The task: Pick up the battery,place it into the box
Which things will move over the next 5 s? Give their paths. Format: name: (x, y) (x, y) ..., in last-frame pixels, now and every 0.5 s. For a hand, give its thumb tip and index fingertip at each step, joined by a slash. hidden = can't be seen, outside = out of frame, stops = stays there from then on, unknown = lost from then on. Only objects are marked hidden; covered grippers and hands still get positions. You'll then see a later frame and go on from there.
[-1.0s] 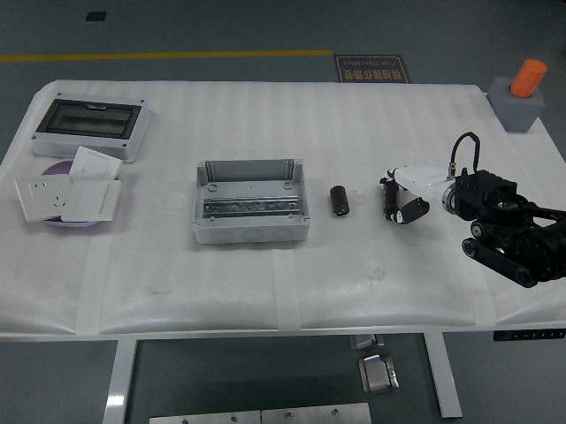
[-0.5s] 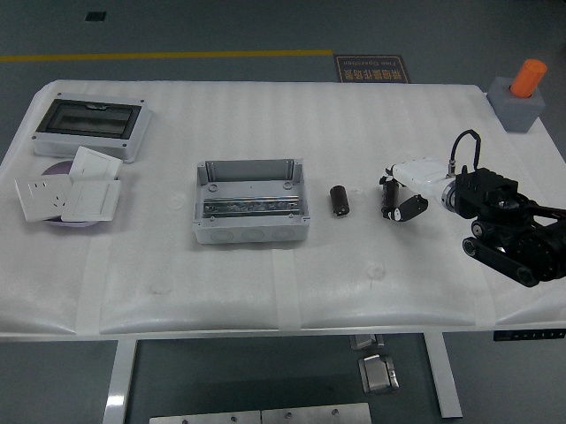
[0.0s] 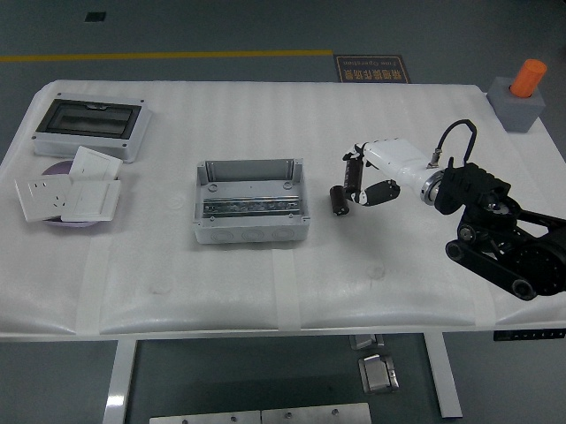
dark cylindrical battery: (353, 176) (264, 174) (272, 215) (277, 217) stops
dark cylindrical battery: (340, 201) (340, 201) (340, 201) (340, 201) (340, 201) (340, 201) (340, 201) (340, 201) (336, 185) (291, 182) (272, 197)
white and black robot hand: (348, 196)/(344, 158) (256, 195)/(254, 151) (265, 206)/(259, 141) (304, 200)/(309, 135) (331, 224)/(331, 168) (332, 225)/(334, 175) (334, 222)/(336, 181) (338, 218)/(337, 184) (338, 202)/(334, 168) (295, 201)/(287, 164) (270, 215)/(267, 153)

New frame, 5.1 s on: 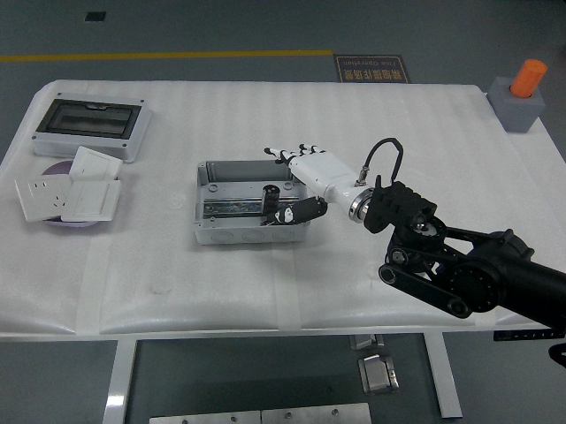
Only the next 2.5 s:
dark cylindrical battery: (270, 201) (273, 185) stops
white and black robot hand: (266, 218)/(264, 150) (333, 165)/(352, 100) (420, 109)/(450, 63) (458, 84)/(483, 60) (465, 84)/(486, 64) (490, 75)/(511, 55)

